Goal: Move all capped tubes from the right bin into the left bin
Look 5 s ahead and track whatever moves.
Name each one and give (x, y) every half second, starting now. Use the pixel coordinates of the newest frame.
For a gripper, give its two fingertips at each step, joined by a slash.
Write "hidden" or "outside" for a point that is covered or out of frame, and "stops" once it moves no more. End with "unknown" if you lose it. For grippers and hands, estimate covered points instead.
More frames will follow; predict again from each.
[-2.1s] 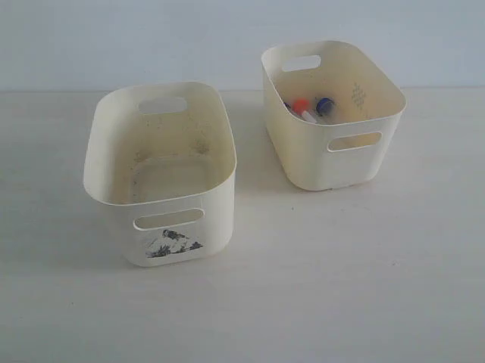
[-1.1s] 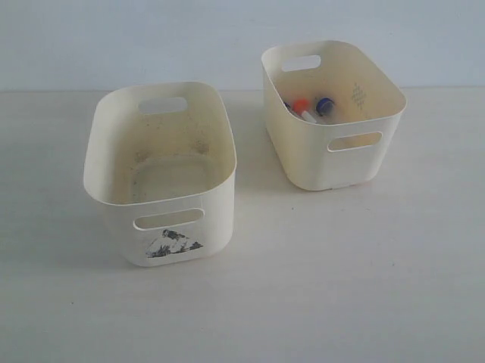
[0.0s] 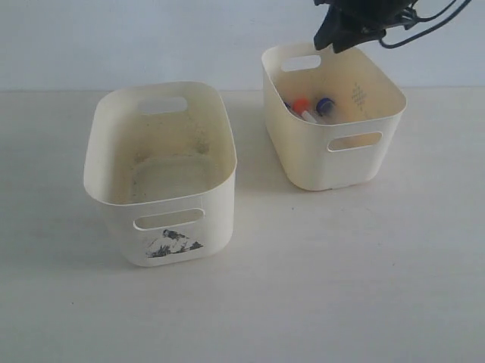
robot's right gripper: (312, 41)/(331, 45) (298, 90)/(316, 90) (290, 84)/(309, 82) (290, 81)/(310, 77) (295, 109)/(319, 104) (296, 123)/(323, 116) (311, 101)/(311, 101) (307, 105)/(327, 101) (307, 120)/(325, 116) (306, 120)/(332, 114) (305, 120)/(331, 115)

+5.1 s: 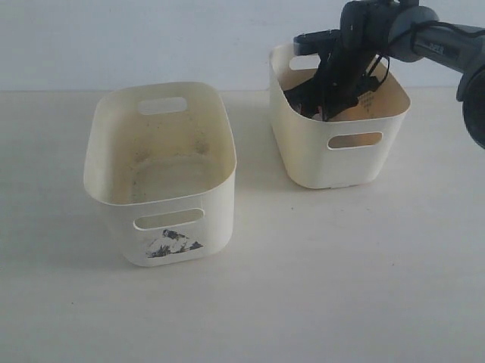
orange-capped clear tube: (313, 116) (312, 116) hidden hidden hidden (323, 112) (325, 96) (327, 71) (329, 47) (284, 37) (225, 36)
robot's right gripper: (305, 121)/(331, 115) (312, 123)/(319, 121) (308, 128)/(332, 122) (308, 137)/(331, 131) (309, 136)/(326, 132) (311, 113)/(328, 109) (312, 111)/(329, 107) (315, 82)/(333, 78) (320, 58)/(340, 54) (309, 42)/(330, 41) (218, 53)/(241, 50)

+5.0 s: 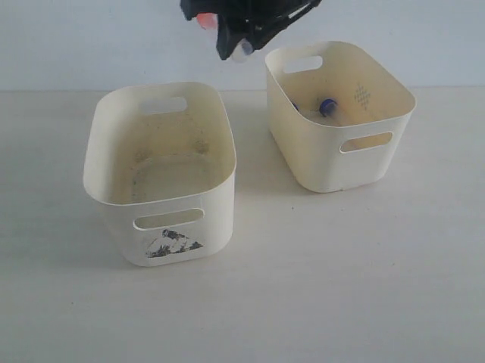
orange-capped clear tube: (225, 36) (174, 104) (164, 161) (154, 199) (139, 205) stops
robot's right gripper: (218, 53)/(241, 50) (160, 109)/(185, 104) (123, 139)/(181, 127) (238, 65)/(239, 64) (318, 84)/(319, 83) (296, 101)/(317, 100) (283, 111)/(313, 112) (281, 109)/(312, 111) (290, 80)/(322, 85) (291, 99)/(321, 104) (291, 115)/(320, 119)

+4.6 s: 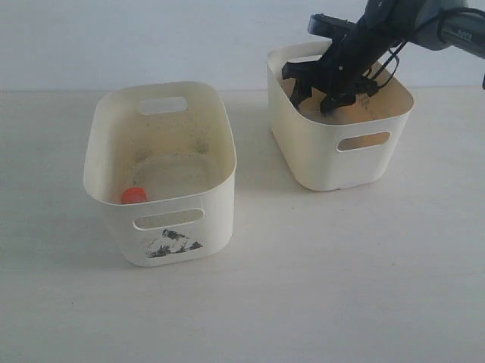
blue-capped clear tube: (301, 117) hidden hidden hidden (310, 92) (327, 65) (240, 80) (175, 145) (168, 183) (166, 186) (163, 189)
blue-capped clear tube: (333, 116) hidden hidden hidden (322, 116) stops
robot's right gripper: (291, 102)/(320, 107) (291, 118)/(320, 123) (289, 125)/(313, 127) (288, 129)/(305, 130) (300, 85)/(318, 86) (315, 76)/(334, 77) (233, 90)/(257, 95) (157, 143)/(182, 146) (251, 26)/(251, 26) (318, 67)/(319, 67) (323, 94)/(323, 94)

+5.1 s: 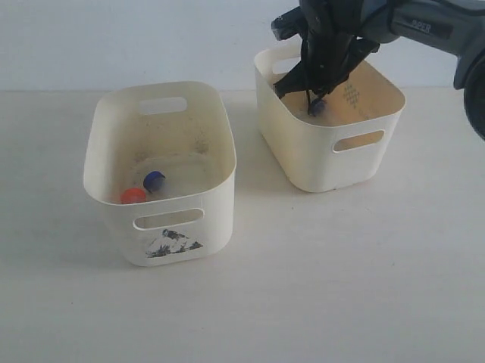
blue-capped clear tube: (322, 116) (322, 116) (322, 117) (323, 117) hidden hidden (346, 94) (335, 61) (261, 63) (167, 119) (207, 164)
plain cream plastic bin: (330, 116) (330, 116) (330, 116) (331, 116) (334, 116) (342, 113) (346, 114) stops
robot's right gripper: (319, 93)/(325, 90) (310, 114)/(332, 103) (312, 107)/(333, 95) (308, 122)/(340, 103) (320, 130)/(347, 111) (339, 131)/(353, 121) (341, 91)/(357, 82) (320, 65)/(340, 61) (230, 61)/(253, 66) (130, 103)/(178, 110) (168, 107)/(174, 107)

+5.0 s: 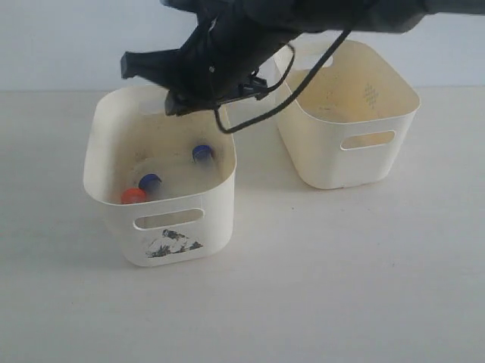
orange-capped clear tube: hidden hidden hidden hidden hidden hidden hidden hidden (302, 119) (315, 90) (331, 33)
plain cream plastic bin: (346, 114) (346, 114) (346, 114) (346, 114) (346, 114) (344, 114) (338, 113) (335, 113) (338, 116) stops
robot's right gripper: (168, 107)/(174, 107) (321, 10)/(322, 10) (315, 83)/(315, 83) (295, 94)/(315, 99) (291, 113)/(310, 118) (286, 127)/(314, 134) (285, 137)/(313, 139) (287, 140)/(301, 140) (294, 123)/(309, 124) (305, 86)/(321, 90) outside/(344, 5)

